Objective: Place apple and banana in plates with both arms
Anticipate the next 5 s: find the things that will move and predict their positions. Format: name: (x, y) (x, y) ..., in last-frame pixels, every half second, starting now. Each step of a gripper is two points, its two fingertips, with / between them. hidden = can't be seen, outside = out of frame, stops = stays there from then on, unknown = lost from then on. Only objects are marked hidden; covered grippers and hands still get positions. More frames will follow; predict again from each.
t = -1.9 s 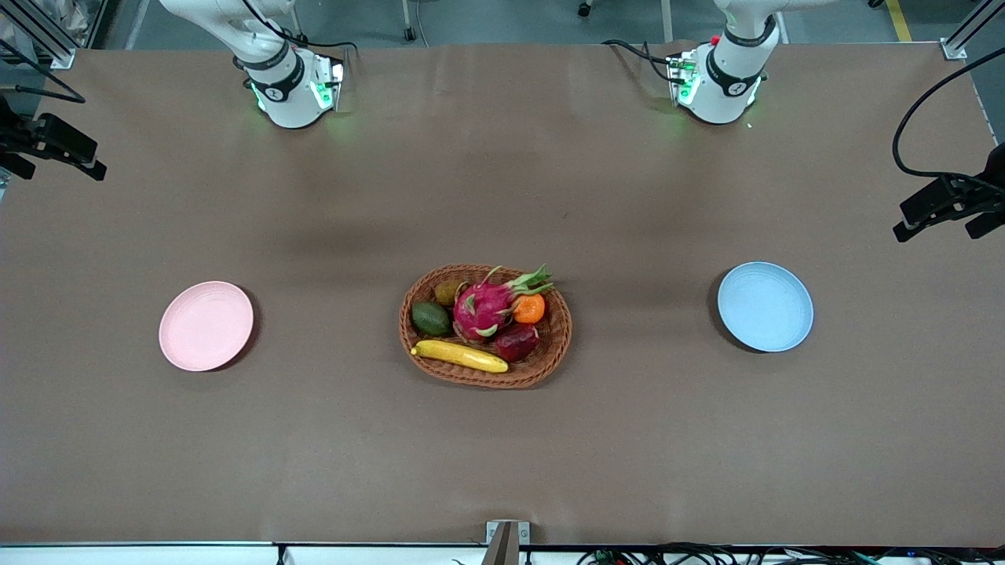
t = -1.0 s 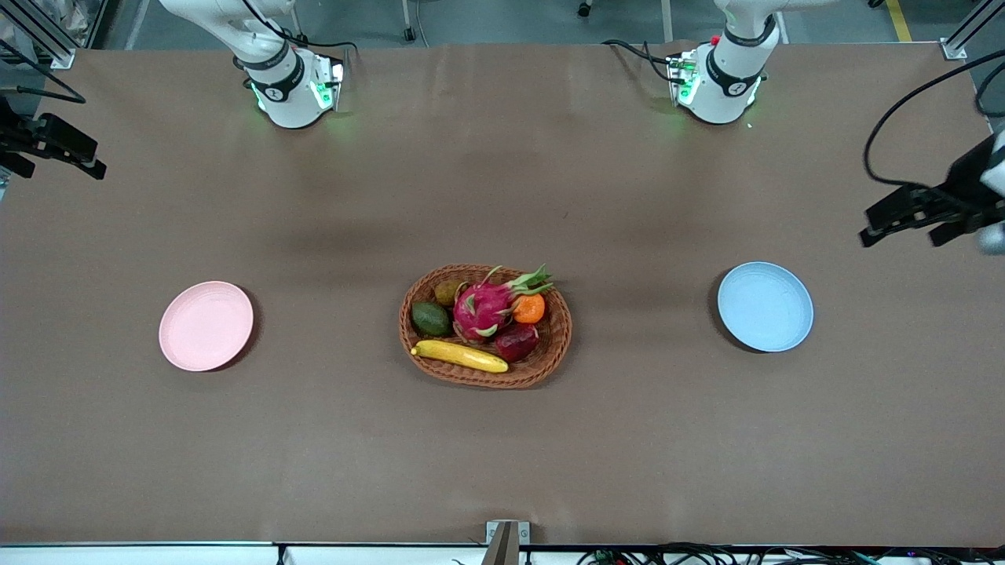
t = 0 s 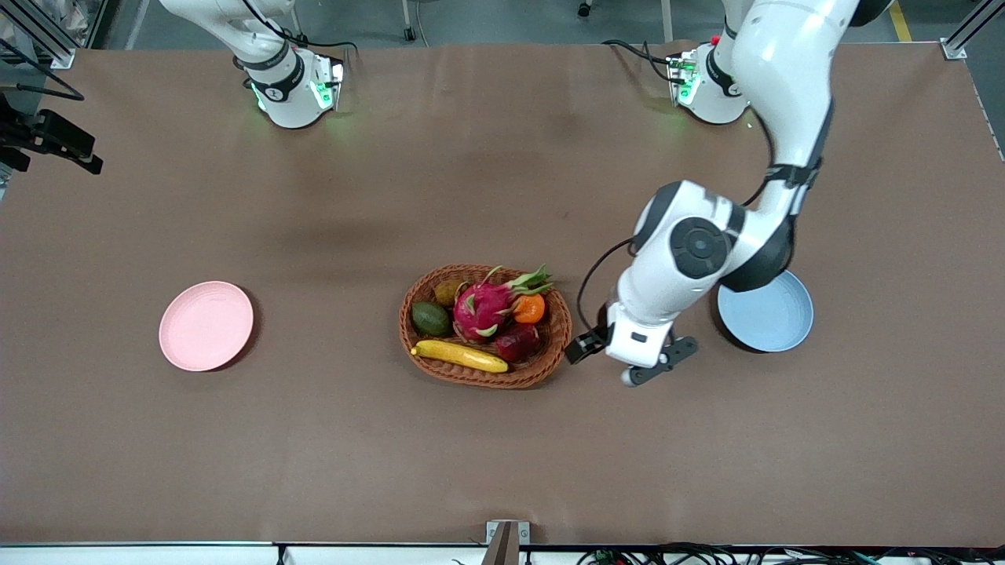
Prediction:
red apple: (515, 342) (515, 342) (515, 342) (515, 342) (515, 342) (513, 344) (518, 345) (602, 346) (732, 313) (796, 290) (776, 309)
robot's left gripper: (574, 360)/(613, 338) (515, 366)/(548, 343) (504, 355)/(537, 334) (504, 353)/(536, 331) (505, 353)/(534, 334) (506, 355)/(532, 336) (507, 361)/(535, 341) (579, 362)/(609, 339) (732, 325)/(765, 310) (794, 297)/(826, 286) (771, 318)/(801, 308)
robot's right gripper: (31, 166)/(99, 169) (43, 201)/(109, 204) (47, 252)/(110, 255) (98, 261)/(147, 282) (210, 291)/(247, 322) (291, 305)/(320, 341) (357, 324)/(381, 361) (374, 332)/(398, 366) (396, 331)/(418, 361) (403, 336)/(423, 362) (414, 339)/(431, 360)

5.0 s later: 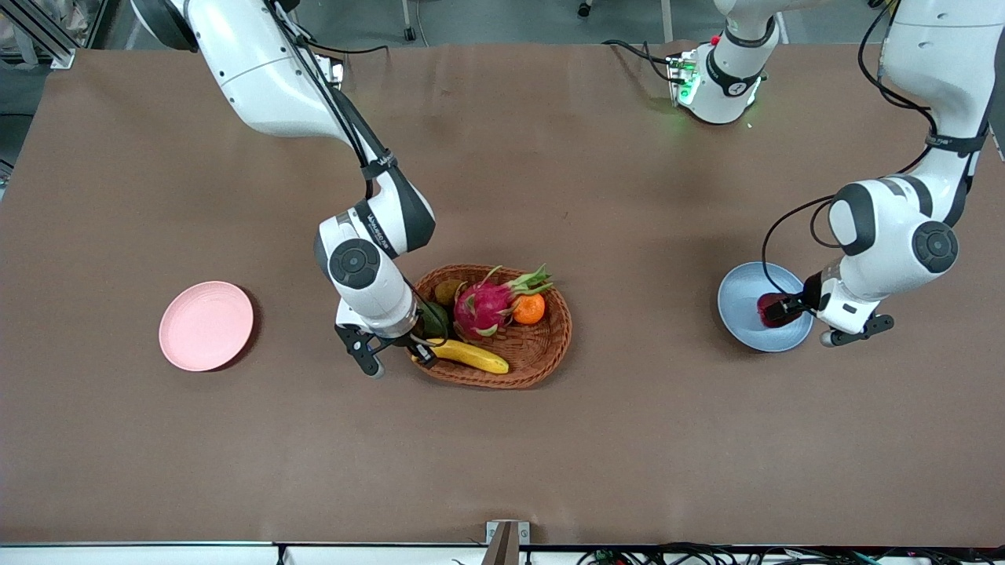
yellow banana: (460, 355) (460, 355) (460, 355) (460, 353) (391, 355) (274, 345) (232, 325) (204, 307) (206, 316) (209, 323) (210, 325)
robot's left gripper: (771, 317)/(801, 307) (771, 322)/(806, 310) (796, 305)/(837, 292) (846, 266)/(895, 254) (904, 246)/(964, 236) (894, 241)/(957, 235) (873, 240)/(938, 237) (880, 240)/(945, 237) (882, 241)/(948, 237) stops
robot's right gripper: (413, 339)/(431, 360) (423, 341)/(433, 353) (423, 343)/(432, 354) (419, 338)/(429, 351) (345, 346)/(357, 358) (221, 352)/(236, 358) (160, 318)/(175, 322) (159, 310)/(171, 315) (169, 315)/(180, 321) (146, 321)/(173, 334) (85, 321)/(129, 324)

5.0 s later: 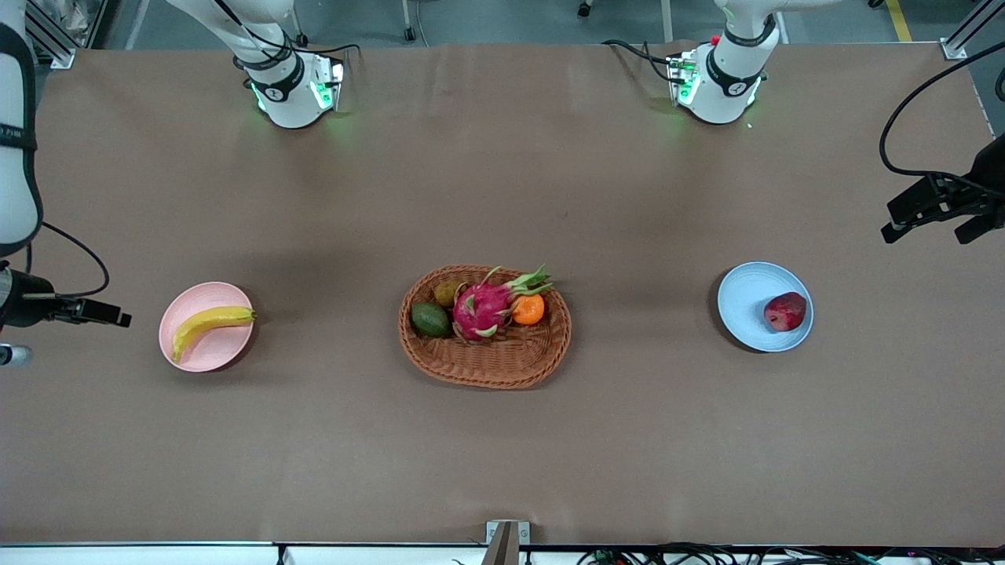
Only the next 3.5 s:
robot's right gripper: (84, 319)/(128, 322) (74, 287)/(135, 288) (78, 287)/(137, 287) (69, 250)/(129, 253) (41, 217)/(103, 221) (31, 184)/(95, 186) (27, 168)/(91, 170) (23, 162)/(88, 164)

